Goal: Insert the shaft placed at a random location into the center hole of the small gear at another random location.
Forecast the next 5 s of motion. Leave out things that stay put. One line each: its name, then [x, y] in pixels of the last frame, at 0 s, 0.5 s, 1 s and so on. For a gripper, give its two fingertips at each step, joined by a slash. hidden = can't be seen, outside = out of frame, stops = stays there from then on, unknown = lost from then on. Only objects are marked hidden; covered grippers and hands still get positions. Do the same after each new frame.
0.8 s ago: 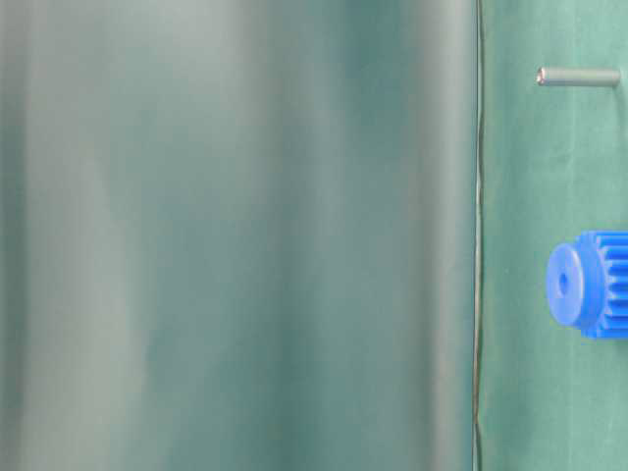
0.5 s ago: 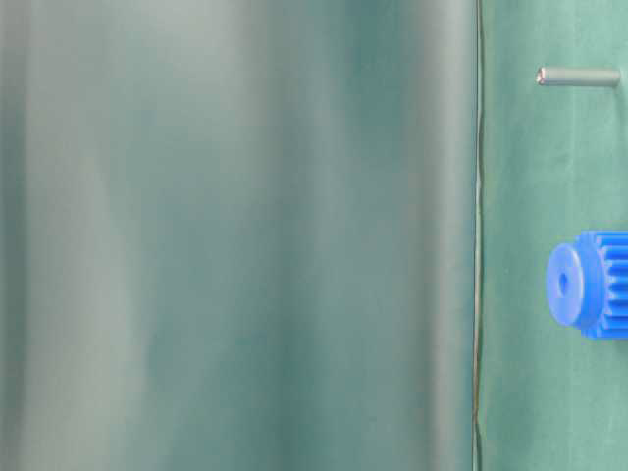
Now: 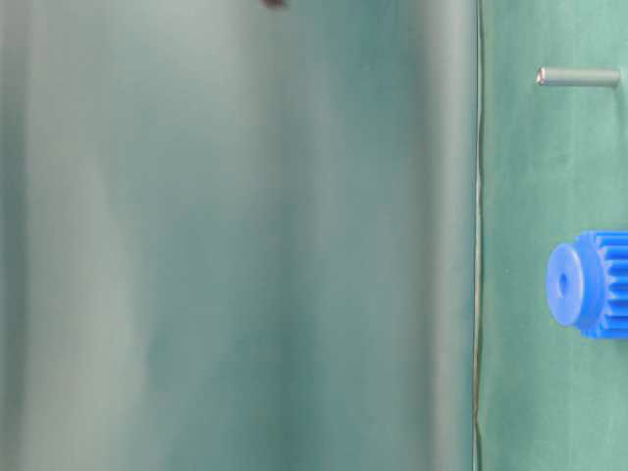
silver metal shaft: [579, 77] [579, 77] [579, 77] [579, 77] [579, 77] [543, 80] [489, 83] [481, 127] [485, 219] [499, 253] [515, 272]
black robot gripper: [281, 5]/[269, 3] [411, 49]/[390, 46] [542, 93]/[510, 89] [554, 92]/[530, 88] [552, 91]/[537, 90] [512, 94]/[504, 92] [458, 97]/[452, 95] [451, 139]/[445, 137] [453, 234]/[447, 230] [467, 270]/[460, 264] [483, 290]/[476, 284]

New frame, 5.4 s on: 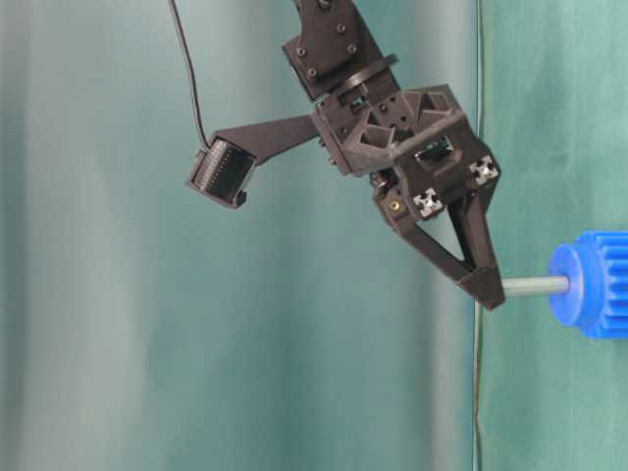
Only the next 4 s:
silver metal shaft: [527, 287] [536, 287] [508, 288] [511, 287] [544, 285] [569, 284] [583, 283] [588, 283] [596, 282]
black robot gripper: [495, 306]/[488, 299] [503, 305]/[496, 298] [475, 307]/[469, 300] [477, 306]/[471, 299] [511, 301]/[504, 295] [537, 301]/[530, 296] [551, 300]/[544, 294] [556, 300]/[548, 294] [553, 310]/[526, 288]

